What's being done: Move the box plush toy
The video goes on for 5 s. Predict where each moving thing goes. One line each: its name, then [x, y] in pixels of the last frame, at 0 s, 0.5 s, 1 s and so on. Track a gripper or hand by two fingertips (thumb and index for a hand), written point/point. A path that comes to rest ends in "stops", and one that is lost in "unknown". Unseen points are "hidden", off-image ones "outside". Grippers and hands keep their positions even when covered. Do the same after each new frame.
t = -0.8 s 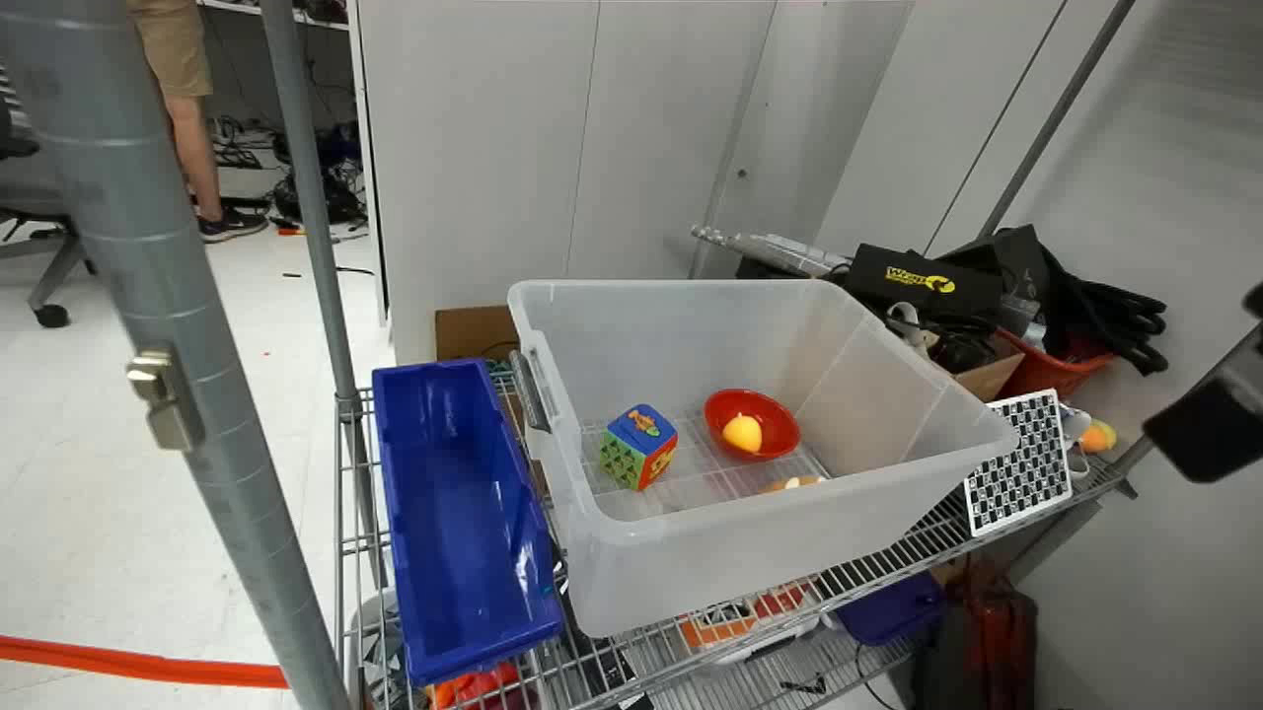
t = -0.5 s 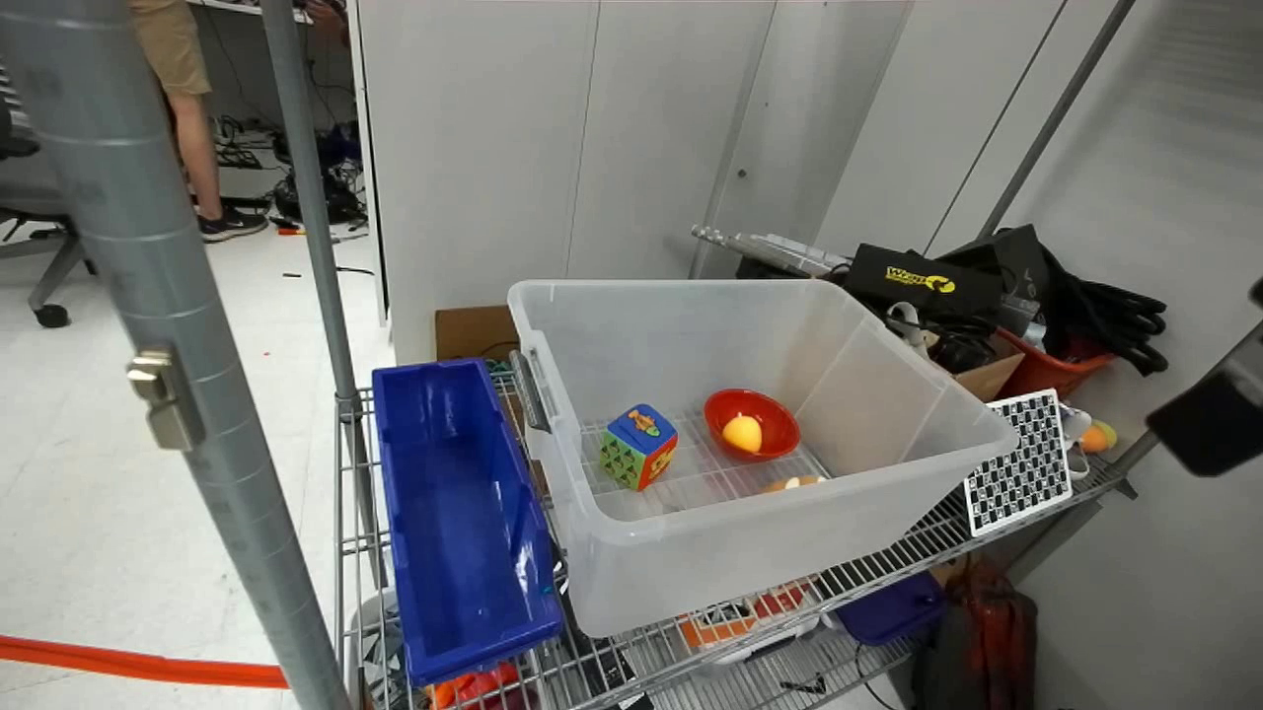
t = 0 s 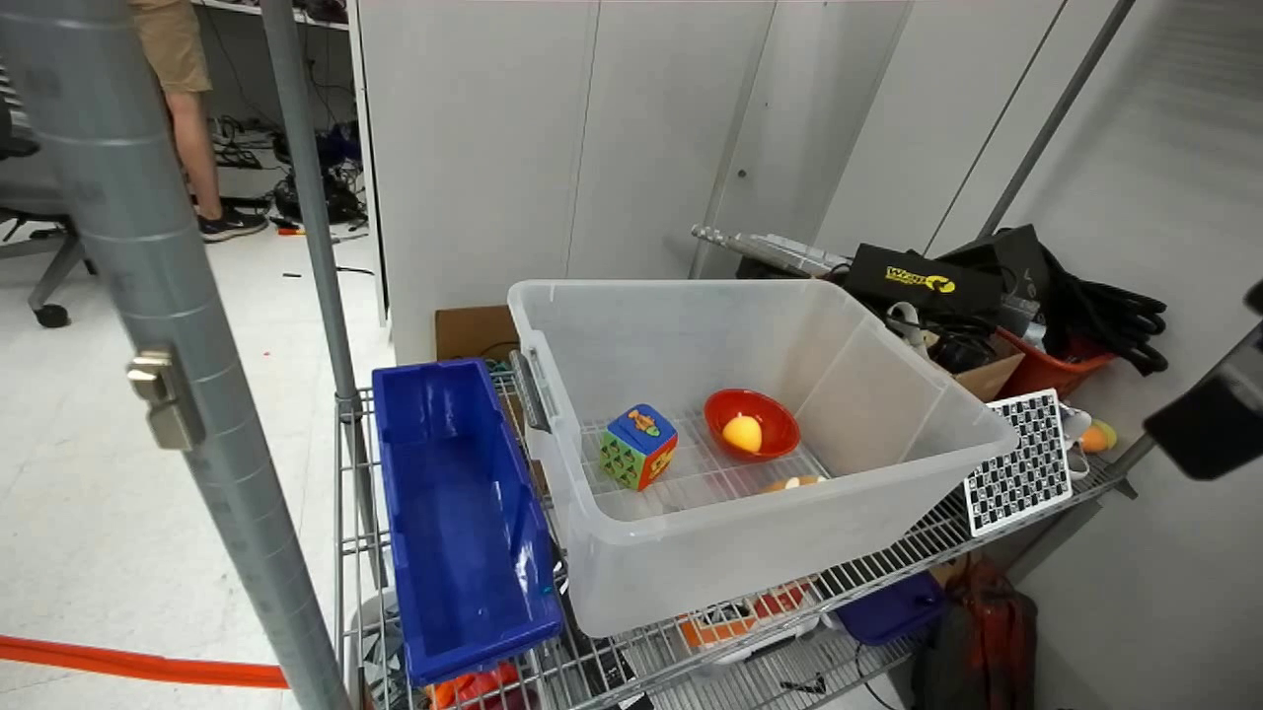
multicolored plush cube: [637, 448] [637, 448] [637, 448] [637, 448] [637, 448] [637, 448] [637, 448] [637, 448] [634, 444] [615, 433] [637, 474]
human hand: outside outside outside outside [1140, 461]/[1081, 493] [1120, 504]/[1074, 549] [1088, 547]/[1050, 589] [1078, 563]/[1035, 612] outside outside outside
gripper: outside/[1175, 443] [1106, 363]/[967, 338] [865, 265]/[764, 227] [763, 278]/[688, 245] [711, 342]/[652, 310] [697, 391]/[642, 365] [681, 434]/[626, 410] [664, 454]/[623, 435] [658, 451]/[643, 445] [631, 434]/[631, 434] [691, 456]/[691, 456]

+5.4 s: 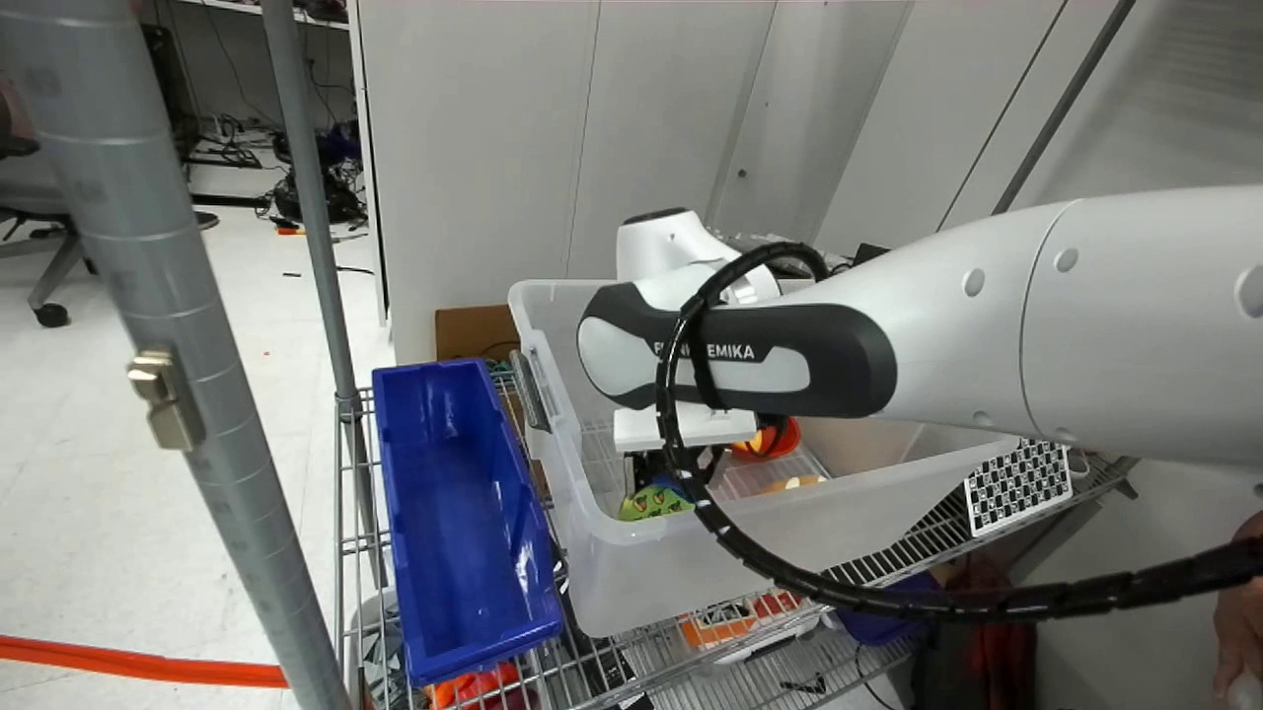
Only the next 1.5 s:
gripper: [686, 502]/[686, 502] [687, 525]/[679, 526] [700, 510]/[652, 518] [745, 451]/[668, 462]

